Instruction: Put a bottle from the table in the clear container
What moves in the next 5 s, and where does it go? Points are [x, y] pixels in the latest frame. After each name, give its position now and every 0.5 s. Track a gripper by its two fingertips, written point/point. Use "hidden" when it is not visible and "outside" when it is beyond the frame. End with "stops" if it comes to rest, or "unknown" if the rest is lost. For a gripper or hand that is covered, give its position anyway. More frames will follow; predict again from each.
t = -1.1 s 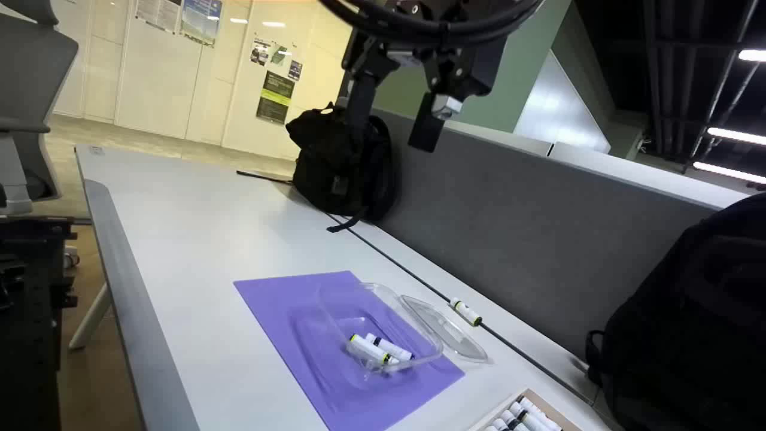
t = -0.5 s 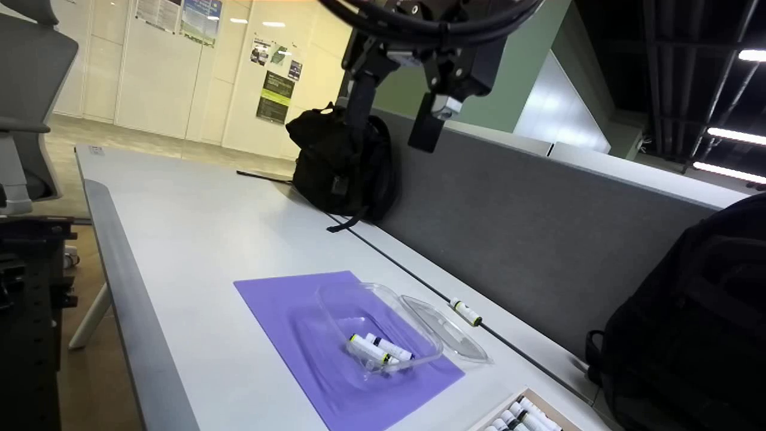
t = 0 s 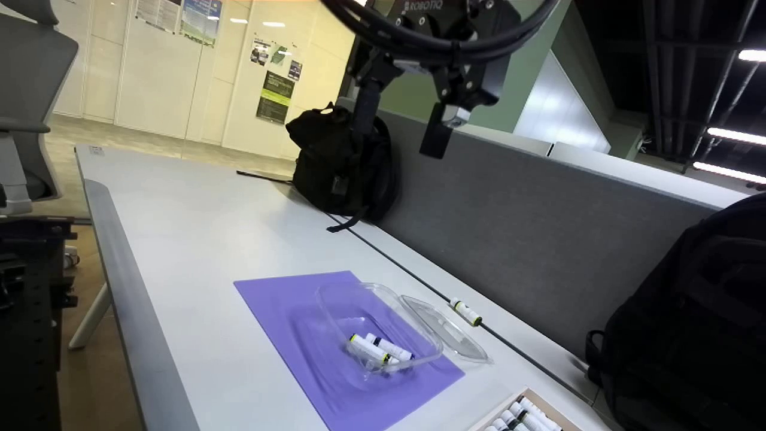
gripper: [431, 155]/[364, 132] [461, 220]/[392, 194] [497, 250]/[434, 234] [501, 252]/[438, 235] [541, 252]/[480, 247] [579, 271]/[523, 272] [579, 268]/[523, 270] [555, 260]/[514, 265] [527, 274]/[499, 279] [506, 280]/[479, 284] [503, 284]/[476, 288]

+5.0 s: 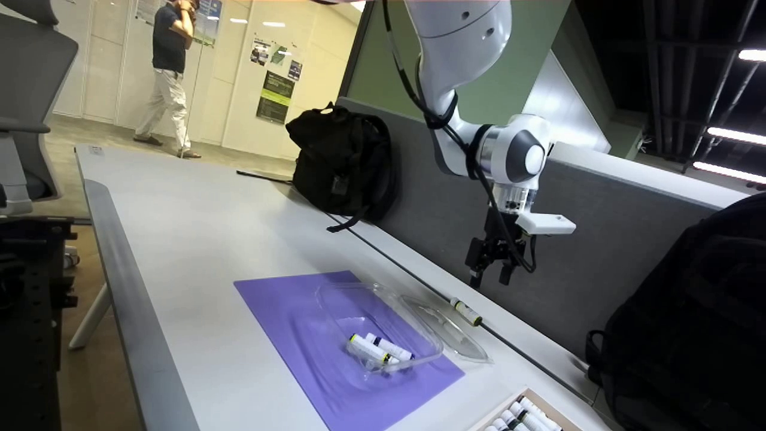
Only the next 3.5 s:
small white bottle with yellow-green ends: [466, 312] [466, 312] [468, 312] [475, 307] [477, 291] [450, 266] [406, 263] [396, 270]
gripper: [503, 284]/[476, 288] [481, 294]/[457, 301] [468, 300]/[455, 305] [466, 306]/[460, 308] [478, 282]/[471, 282] [442, 261]/[438, 258] [387, 254]/[386, 247] [381, 264]/[380, 256]

